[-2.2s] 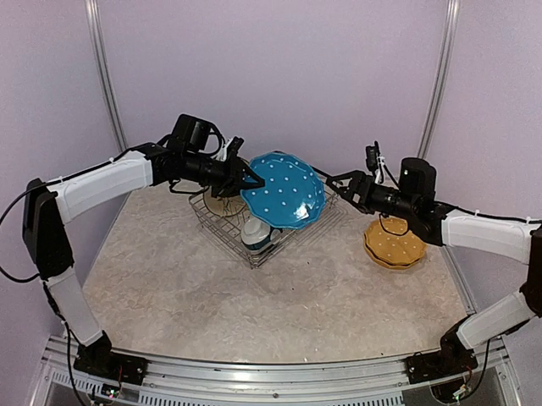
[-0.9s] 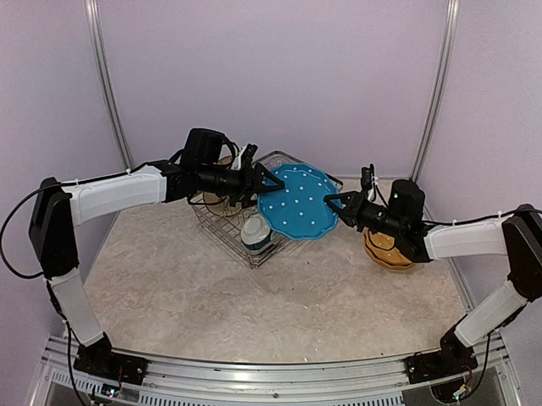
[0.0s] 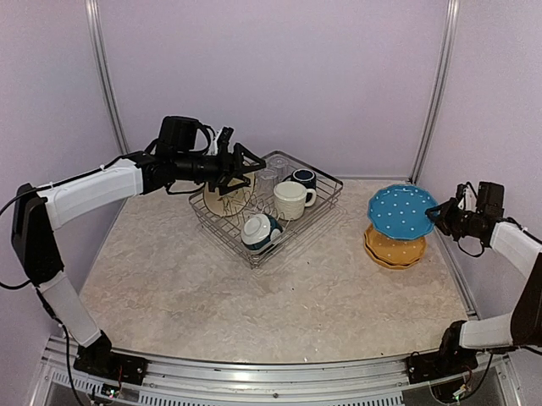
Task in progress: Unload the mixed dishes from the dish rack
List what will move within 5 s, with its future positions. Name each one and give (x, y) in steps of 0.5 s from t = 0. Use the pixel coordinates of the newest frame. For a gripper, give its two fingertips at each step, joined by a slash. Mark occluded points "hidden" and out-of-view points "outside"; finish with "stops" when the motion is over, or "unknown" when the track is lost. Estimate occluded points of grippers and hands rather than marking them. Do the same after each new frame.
blue polka-dot plate: (403, 211) (400, 227) (399, 232) (397, 237) stops
robot's left gripper: (250, 181)/(264, 165) (242, 183)/(255, 167) (241, 185)/(254, 169) (239, 183)/(253, 167) (235, 184)/(250, 169) (192, 168)/(212, 157) (197, 168)/(216, 162) (211, 174)/(224, 175) (214, 175)/(219, 177) (215, 176)/(218, 178) (211, 175)/(214, 176)
robot's right gripper: (427, 211)/(429, 215) (425, 225)/(427, 228) (422, 226)/(425, 229) (420, 224)/(428, 231) (420, 220)/(438, 229) (421, 204)/(445, 215) (418, 210)/(440, 222) (417, 212)/(440, 224) stops

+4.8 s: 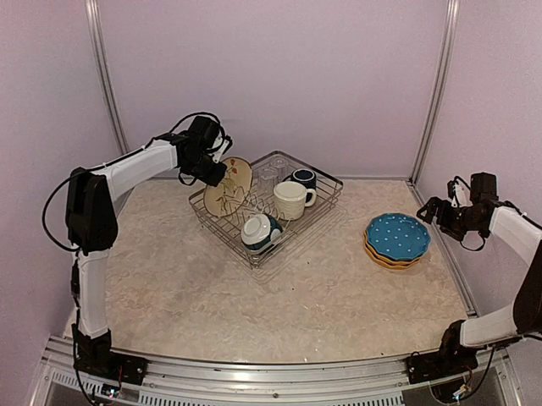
cream plate with bird pattern: (228, 187) (224, 181) (218, 158) (225, 152) (237, 157) (262, 169) (284, 185) (291, 197) (317, 194) (379, 204) (406, 223)
robot's left gripper: (214, 176)/(217, 178) (210, 169)/(213, 171) (202, 152)/(205, 153) (192, 141)/(195, 140) (206, 165)/(208, 162) (244, 177)/(246, 174) (260, 189)/(261, 187) (265, 198)/(267, 195) (262, 197)/(273, 184) (249, 186)/(261, 172) (247, 185)/(259, 171)
robot's right gripper: (418, 213)/(440, 227) (418, 214)/(440, 228) (418, 214)/(440, 228) (416, 214)/(438, 228) (396, 214)/(418, 226) (338, 183)/(350, 197) (312, 188)/(317, 199) (315, 195)/(316, 197) (328, 203)/(328, 204) (416, 193)/(416, 194) (429, 231)/(430, 232)

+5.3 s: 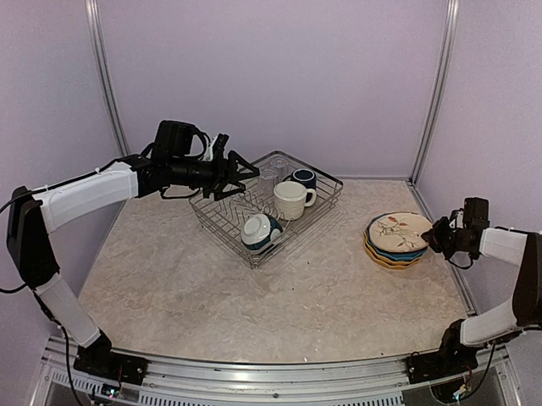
wire dish rack: (266, 207) (266, 207) (266, 207) (266, 207) (266, 207) (266, 207) (266, 207) (263, 210) (259, 217) (251, 228) (250, 229)
clear drinking glass: (267, 183) (267, 183) (267, 183) (267, 183) (267, 183) (267, 183) (267, 183) (265, 185) (261, 189) (254, 200) (252, 201)
clear drinking glass: (279, 171) (279, 171) (279, 171) (279, 171) (279, 171) (279, 171) (279, 171) (278, 173) (276, 178) (270, 187) (269, 188)
cream ribbed mug: (292, 200) (292, 200) (292, 200) (292, 200) (292, 200) (292, 200) (292, 200) (290, 204) (285, 211) (276, 223) (274, 225)
dark blue mug: (302, 182) (302, 182) (302, 182) (302, 182) (302, 182) (302, 182) (302, 182) (301, 186) (298, 193) (292, 205) (290, 206)
teal and white cup: (261, 233) (261, 233) (261, 233) (261, 233) (261, 233) (261, 233) (261, 233) (256, 236) (246, 244) (232, 257) (231, 258)
robot's left gripper: (245, 186)/(258, 172) (244, 188)/(257, 174) (242, 197)/(257, 184) (244, 201)/(263, 192) (227, 212)/(249, 205) (209, 221)/(235, 208) (214, 230)/(233, 220) (218, 233)/(223, 230) (206, 240)/(210, 238) (175, 254)/(192, 248) (182, 188)/(214, 177)
robot's right gripper: (424, 235)/(425, 237) (421, 230)/(427, 239) (425, 216)/(440, 234) (423, 212)/(441, 231) (417, 216)/(435, 232) (408, 217)/(427, 232) (408, 214)/(428, 229) (406, 210)/(425, 225) (400, 208)/(421, 223) (390, 207)/(412, 219) (388, 209)/(411, 220)

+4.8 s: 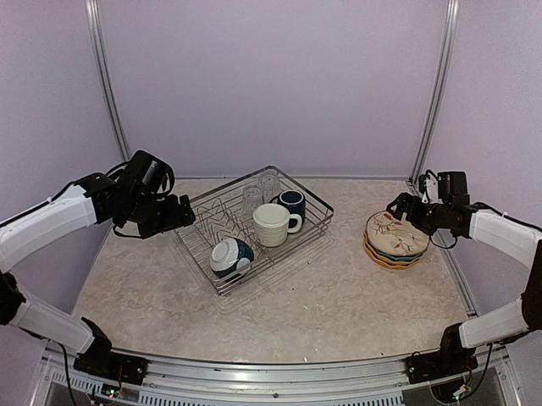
clear drinking glass: (252, 201) (252, 201) (252, 201) (252, 198) (249, 193) (245, 174) (261, 168) (293, 175) (308, 176) (320, 174) (322, 174)
robot's left gripper: (163, 227)/(194, 218) (216, 172)/(246, 164) (235, 188)/(264, 183) (241, 205)/(266, 202) (241, 199)/(260, 198) (232, 170)/(252, 170) (245, 169)/(261, 160) (282, 170)/(294, 160) (300, 177)/(307, 173) (315, 176)/(320, 175) (315, 184)/(318, 182)
robot's right gripper: (388, 208)/(410, 220) (386, 202)/(410, 211) (389, 191)/(410, 199) (380, 205)/(399, 214) (383, 210)/(401, 217) (377, 210)/(398, 220) (318, 204)/(333, 216) (314, 177)/(313, 192) (323, 174)/(318, 188) (328, 170)/(326, 174) (326, 174)/(325, 175)

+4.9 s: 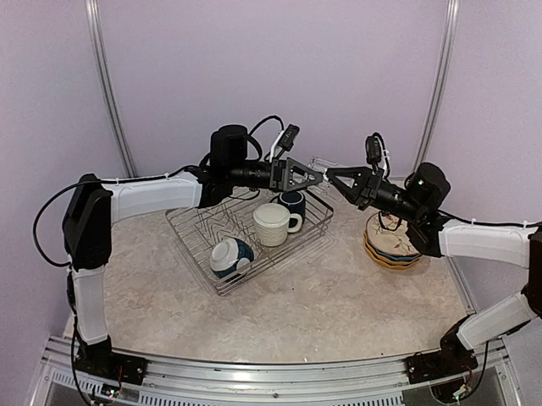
clear drinking glass: (324, 173) (318, 181) (344, 209) (390, 267) (412, 288) (417, 286) stops
robot's left gripper: (318, 182)/(321, 180) (302, 186)/(307, 183) (254, 177)/(269, 171) (249, 173)/(269, 167) (248, 195)/(270, 187) (247, 191)/(274, 186) (247, 176)/(274, 174) (243, 183)/(267, 182) (246, 203)/(269, 202) (252, 202)/(278, 203) (242, 202)/(270, 200)
robot's right gripper: (329, 172)/(328, 173) (316, 176)/(316, 177) (338, 204)/(339, 205) (378, 267)/(381, 266) (401, 287)/(403, 287) (399, 279)/(417, 280) (394, 238)/(427, 243) (381, 224)/(414, 227) (334, 208)/(364, 208) (314, 196)/(332, 192) (318, 207)/(318, 207)

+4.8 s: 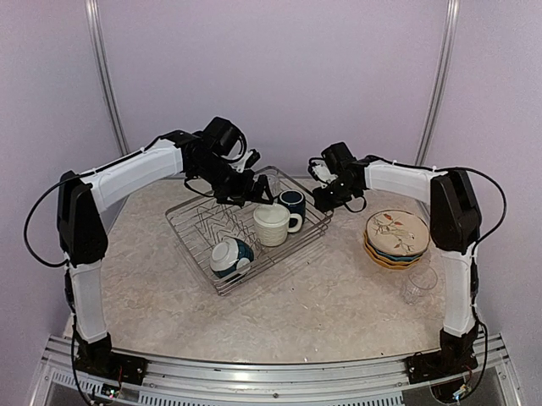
wire dish rack: (250, 229) (245, 232) (240, 236) stops
clear drinking glass: (269, 188) (272, 194) (270, 200) (270, 200) (270, 200) (269, 200) (269, 200) (269, 200) (268, 200) (259, 196) (256, 198)
cream ribbed mug: (274, 225) (268, 232) (262, 238) stops
dark blue mug: (290, 206) (290, 216) (286, 224) stops
teal and white cup: (231, 258) (216, 262) (205, 266) stops
robot's left gripper: (245, 204)/(272, 202) (238, 189)/(267, 186) (249, 189)/(278, 189) (254, 189)/(282, 192) (260, 191)/(278, 194) (255, 190)/(271, 192) (247, 170)/(272, 171) (256, 190)/(282, 196) (259, 196)/(284, 202) (248, 189)/(265, 191) (249, 189)/(265, 191)
robot's right gripper: (317, 207)/(323, 205) (316, 218)/(316, 218) (300, 223)/(320, 218) (330, 221)/(356, 217) (335, 220)/(361, 217) (332, 217)/(358, 215) (320, 216)/(344, 214) (325, 216)/(350, 214) (330, 219)/(356, 218) (330, 205)/(359, 208) (332, 207)/(362, 211)

